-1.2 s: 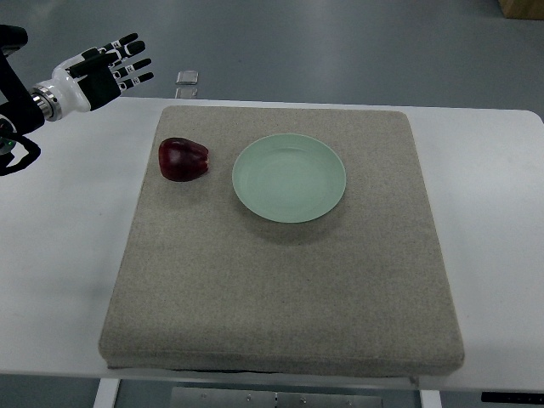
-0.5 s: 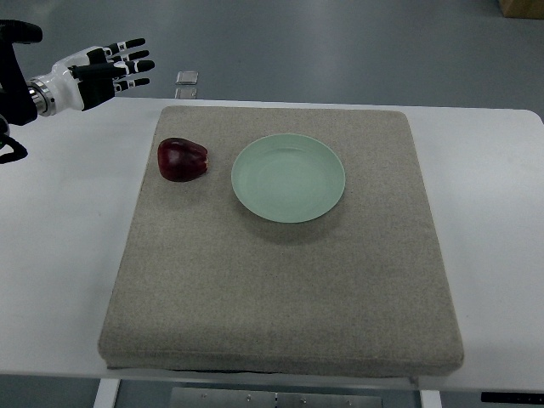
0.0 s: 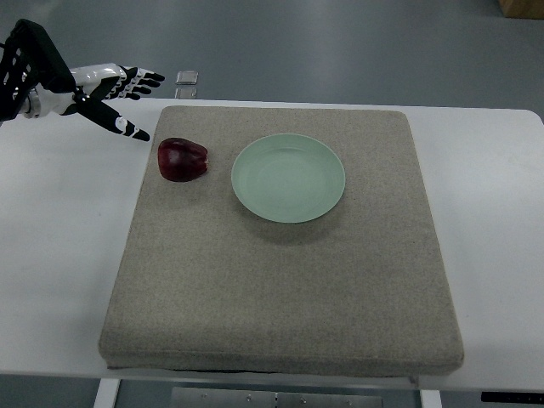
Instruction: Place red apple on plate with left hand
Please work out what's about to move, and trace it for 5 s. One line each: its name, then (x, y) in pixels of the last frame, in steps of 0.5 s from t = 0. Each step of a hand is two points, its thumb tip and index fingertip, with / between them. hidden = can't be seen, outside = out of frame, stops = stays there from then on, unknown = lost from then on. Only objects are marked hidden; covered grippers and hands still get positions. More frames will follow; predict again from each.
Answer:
dark red apple: (183, 160) (183, 160) (183, 160) (182, 160) (180, 160) (188, 139) (237, 99) (274, 140) (277, 168) stops
black and white robot hand: (148, 138)/(163, 78) (157, 154)/(179, 100) (167, 171)/(195, 121) (174, 184)/(206, 140) (172, 182)/(201, 146) (181, 162)/(210, 126) (229, 126)/(262, 85) (263, 166)/(298, 129) (267, 192)/(300, 157) (267, 192)/(305, 149) (287, 130)/(304, 64)

